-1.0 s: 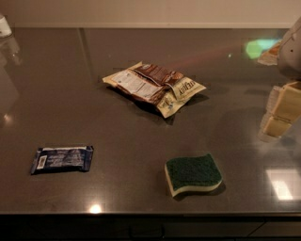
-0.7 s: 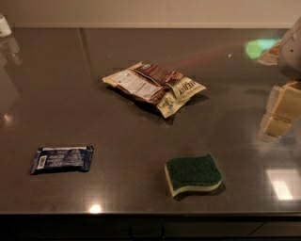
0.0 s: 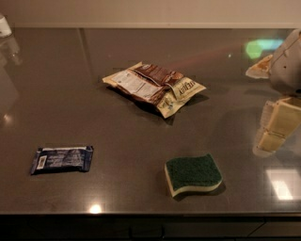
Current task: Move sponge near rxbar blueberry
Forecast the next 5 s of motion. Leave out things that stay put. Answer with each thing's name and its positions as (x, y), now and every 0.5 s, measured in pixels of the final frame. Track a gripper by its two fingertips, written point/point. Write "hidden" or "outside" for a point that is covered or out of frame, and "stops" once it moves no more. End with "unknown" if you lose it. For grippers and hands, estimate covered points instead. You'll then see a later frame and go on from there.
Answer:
green and yellow sponge: (193, 175) (193, 175) (193, 175) (193, 175) (193, 175) (191, 171) (190, 168) (176, 156) (157, 148) (139, 147) (125, 147)
robot gripper: (246, 74)/(259, 153) (232, 94)/(249, 177) (217, 114)/(238, 198) (207, 124)/(229, 206) (198, 129)/(221, 209) (195, 138)/(210, 196) (192, 148)/(199, 182) (180, 137)/(185, 171) (160, 129)/(163, 161) (142, 129)/(144, 161) (129, 130)/(129, 161)

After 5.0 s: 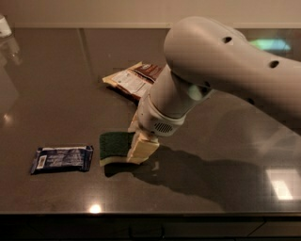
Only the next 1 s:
green and yellow sponge: (125, 147) (117, 149) (111, 150)
robot gripper: (129, 130)/(129, 161) (121, 132)/(120, 162) (116, 133)/(115, 162)

